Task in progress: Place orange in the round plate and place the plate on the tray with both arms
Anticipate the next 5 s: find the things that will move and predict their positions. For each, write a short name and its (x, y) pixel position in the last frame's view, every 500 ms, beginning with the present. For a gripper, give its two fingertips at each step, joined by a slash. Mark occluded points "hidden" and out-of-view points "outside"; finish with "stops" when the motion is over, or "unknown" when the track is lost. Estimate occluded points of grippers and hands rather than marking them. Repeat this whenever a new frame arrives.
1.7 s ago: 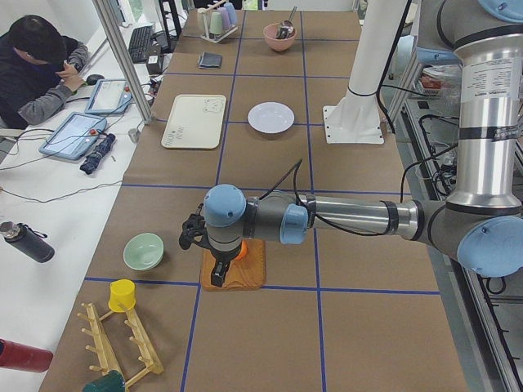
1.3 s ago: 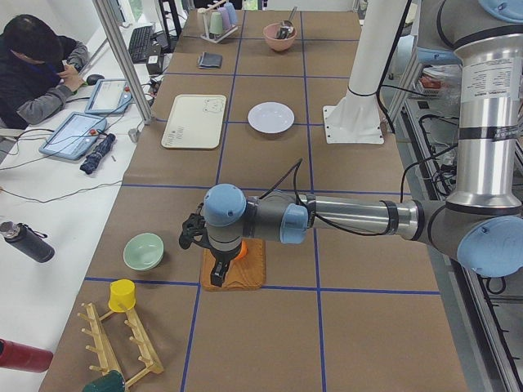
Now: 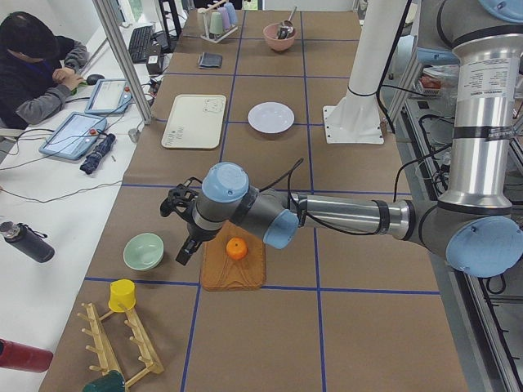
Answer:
orange: (236, 249) (236, 249) (236, 249) (236, 249) (236, 249) (236, 249) (236, 249) (236, 245) (238, 204) (241, 156) (248, 118)
robot's left gripper: (183, 259)/(201, 234) (183, 246)/(202, 224) (199, 250)/(212, 227) (216, 255)/(227, 233) (224, 257)/(235, 235) (228, 260)/(240, 239) (230, 261)/(241, 241) (231, 255)/(241, 239) (221, 219)/(229, 204) (219, 164)/(224, 151) (250, 123)/(251, 112)
robot's right gripper: (250, 3)/outside (247, 6)/outside (248, 23)/(247, 19) (251, 35)/(252, 30) (252, 36)/(253, 31) (252, 36)/(253, 31) (252, 37)/(253, 32) (252, 37)/(253, 32) (251, 38)/(252, 34) (247, 46)/(251, 43) (249, 53)/(255, 53)

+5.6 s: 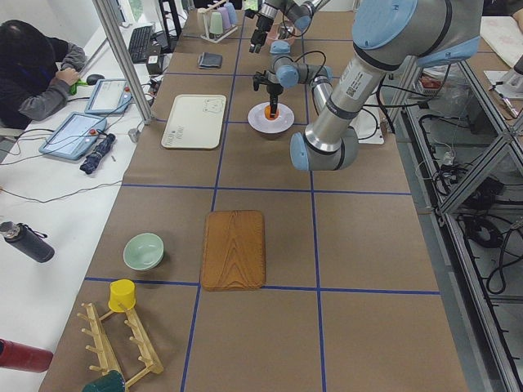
robot's left gripper: (271, 119)/(271, 110) (272, 123)/(273, 113) (263, 114)/(265, 102) (229, 137)/(236, 124) (179, 191)/(196, 175) (166, 262)/(183, 236) (182, 283)/(194, 254) (185, 286)/(196, 256) stops
robot's right gripper: (252, 53)/(257, 54) (252, 53)/(257, 54) (253, 55)/(258, 56) (257, 63)/(264, 64) (268, 72)/(275, 75) (279, 80)/(286, 84) (289, 97)/(295, 101) (289, 107)/(294, 110) (282, 109)/(285, 111) (277, 114)/(279, 115) (276, 108)/(277, 108)

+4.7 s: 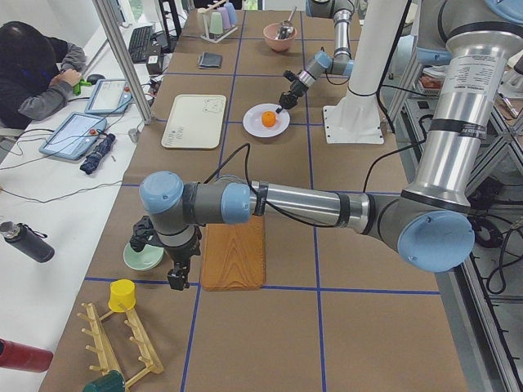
orange: (268, 119) (255, 110) (241, 101) (221, 102) (198, 107) (179, 111) (183, 115) (186, 118) stops
white round plate: (266, 120) (257, 109) (248, 97) (229, 98) (205, 104) (185, 110) (189, 114) (193, 118) stops
robot's left gripper: (186, 286)/(197, 256) (193, 289)/(203, 259) (228, 281)/(232, 251) (243, 278)/(245, 248) stops
robot's right gripper: (277, 112)/(279, 113) (272, 103)/(273, 103) (263, 90)/(263, 91) (243, 81)/(243, 82) (211, 94)/(212, 95) (201, 103)/(202, 104) (209, 111)/(210, 112) (222, 105)/(231, 108) (223, 97)/(231, 91) (225, 68)/(226, 58) (235, 31)/(233, 22)

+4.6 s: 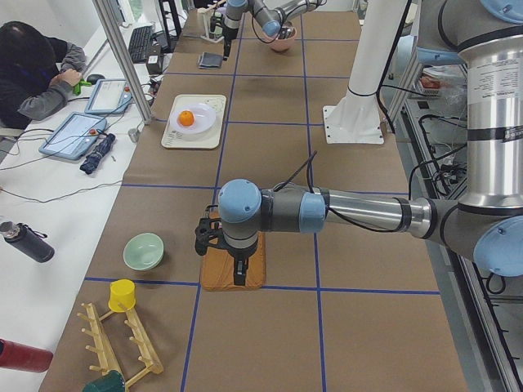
robot's right gripper: (226, 60)/(227, 50) (238, 24)/(236, 15) (253, 1)/outside outside outside outside stops

